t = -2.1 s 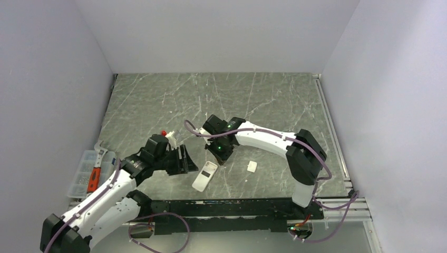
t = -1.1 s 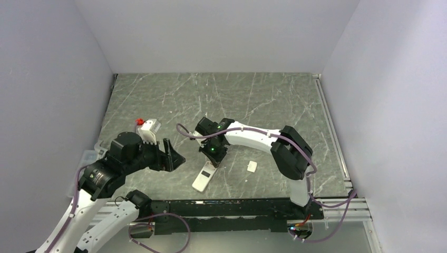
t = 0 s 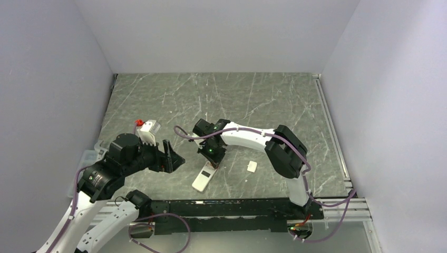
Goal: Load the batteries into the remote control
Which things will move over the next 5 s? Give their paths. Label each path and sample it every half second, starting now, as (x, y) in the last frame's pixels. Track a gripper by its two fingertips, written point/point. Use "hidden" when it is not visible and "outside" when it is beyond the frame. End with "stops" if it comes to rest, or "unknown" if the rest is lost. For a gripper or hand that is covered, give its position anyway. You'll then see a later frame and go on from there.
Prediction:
robot's right gripper: (216, 167)/(216, 167) (216, 167)/(216, 166) (216, 167)/(216, 166) (215, 166)/(216, 165) (215, 166)/(216, 165) (215, 166)/(217, 164) (215, 166)/(217, 164) (214, 166)/(216, 163) (211, 161)/(213, 158) stops

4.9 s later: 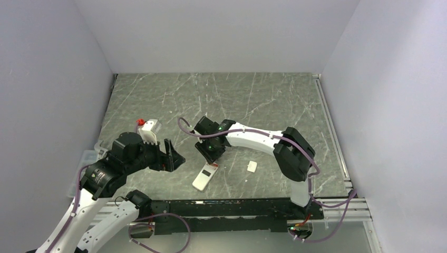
robot's left gripper: (169, 156)/(185, 159) (169, 156)/(185, 159) (168, 156)/(185, 159) (168, 156)/(185, 159) (168, 156)/(185, 159) (168, 156)/(185, 159) (168, 156)/(185, 159) (168, 156)/(185, 159) (169, 156)/(185, 159) (172, 157)/(188, 158) (180, 164)/(194, 162)

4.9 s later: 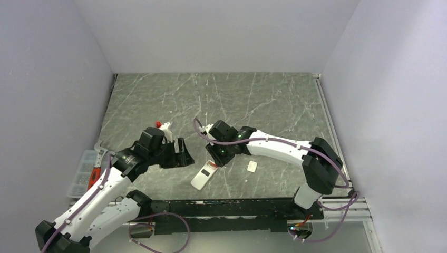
robot's left gripper: (179, 163)/(194, 161) (186, 168)/(197, 166) (191, 170)/(200, 168) (195, 173)/(201, 171) (197, 172)/(203, 171) (200, 167)/(206, 165) (206, 164)/(208, 164) stops

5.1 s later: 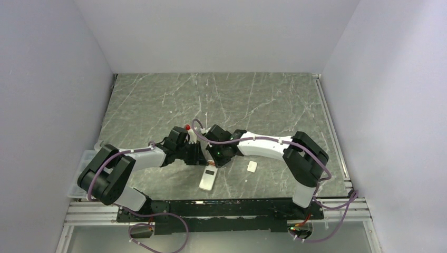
robot's left gripper: (207, 164)/(208, 164) (207, 164)/(208, 164) (207, 165)/(208, 165) (207, 165)/(207, 165) (206, 166)/(207, 166) (205, 166)/(206, 166) (203, 167)/(204, 167) (200, 169)/(202, 169) (199, 168)/(205, 168) (195, 165)/(201, 165) (197, 158)/(201, 158)
robot's right gripper: (217, 166)/(217, 165) (217, 164)/(218, 163) (216, 163)/(217, 163) (216, 163)/(216, 163) (215, 164)/(216, 163) (214, 164)/(215, 164) (212, 165)/(214, 164) (209, 165)/(212, 164) (209, 165)/(212, 163) (209, 166)/(213, 164) (221, 180)/(224, 178)

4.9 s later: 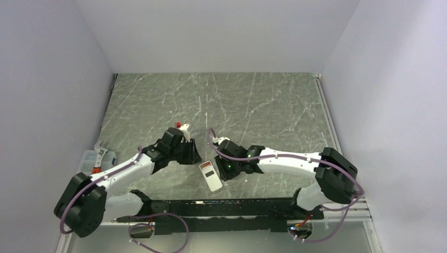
red battery: (205, 165) (205, 166) (204, 166) (203, 167) (202, 168) (201, 170) (200, 172) (201, 176) (201, 180) stops
robot's left gripper: (196, 159)/(201, 159) (208, 150)/(211, 150) (215, 154)/(217, 154) (213, 159)/(214, 159) (209, 161)/(210, 161) (206, 162)/(209, 162) (209, 158)/(212, 158) (205, 168)/(207, 168) (202, 171)/(204, 171) (197, 171)/(200, 171) (195, 172)/(200, 172)
robot's right gripper: (221, 178)/(224, 176) (220, 193)/(223, 191) (210, 198)/(211, 197) (205, 193)/(206, 193) (209, 190)/(209, 190) (215, 190)/(216, 190) (221, 188)/(222, 187) (224, 184)/(225, 183) (225, 180)/(227, 179) (230, 174)/(236, 173) (221, 155)/(230, 153)

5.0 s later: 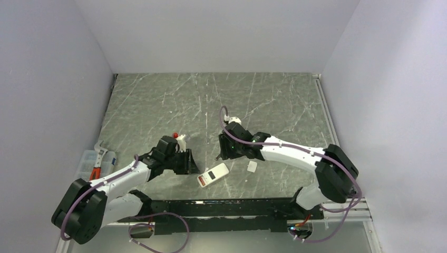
robot's right gripper: (221, 155)/(230, 153) (217, 157)/(227, 155) (215, 150)/(224, 146) (213, 154)/(220, 148) (214, 158)/(220, 152) (216, 159)/(222, 154) (218, 160)/(223, 156) (219, 162)/(222, 158) (218, 164)/(219, 162) (216, 164)/(216, 163) (218, 161)/(219, 160)

